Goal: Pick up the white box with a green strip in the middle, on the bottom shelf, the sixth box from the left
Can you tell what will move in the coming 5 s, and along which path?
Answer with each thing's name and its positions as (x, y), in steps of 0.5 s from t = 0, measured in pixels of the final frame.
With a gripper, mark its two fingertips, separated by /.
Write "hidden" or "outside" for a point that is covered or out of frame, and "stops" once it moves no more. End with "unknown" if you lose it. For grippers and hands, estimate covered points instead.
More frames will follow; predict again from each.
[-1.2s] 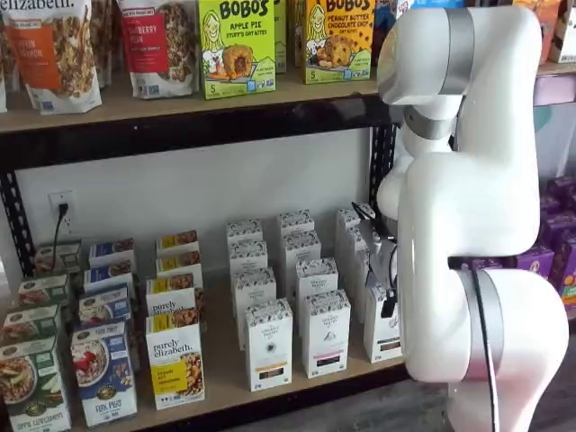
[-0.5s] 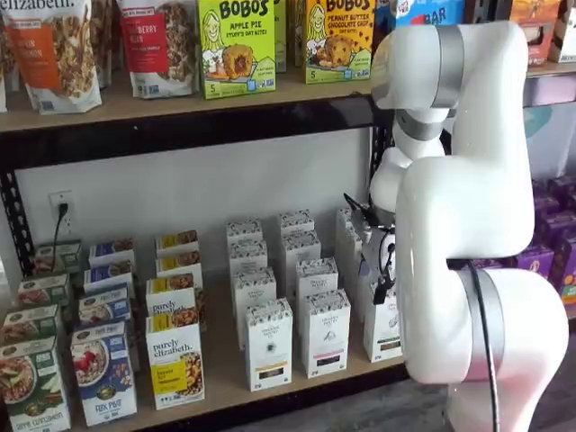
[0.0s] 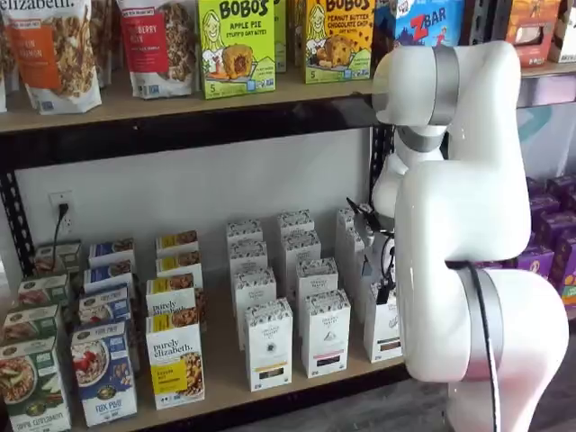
gripper: (380, 302)/(366, 277) (380, 303)/(367, 278) (383, 307)/(370, 284) (385, 312)/(371, 288) (384, 312)/(373, 290) (384, 311)/(373, 292) (384, 309)/(375, 294) (383, 312)/(374, 296) (383, 316)/(375, 302) stops

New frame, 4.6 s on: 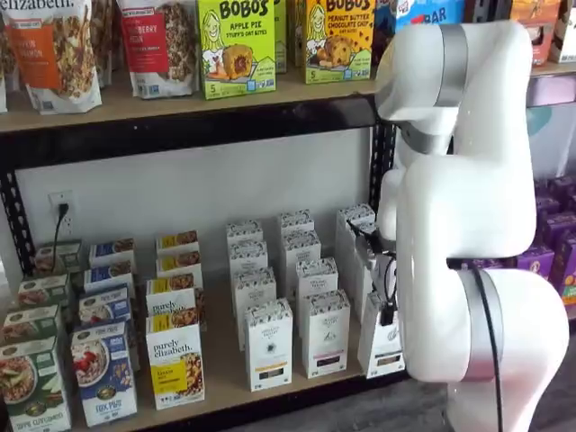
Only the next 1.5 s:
white box with green strip: (382, 335) (378, 328) (374, 318) (373, 308)
gripper: (385, 320)/(376, 305) (383, 317)/(374, 301) (377, 303)/(368, 286) (373, 290)/(364, 273)

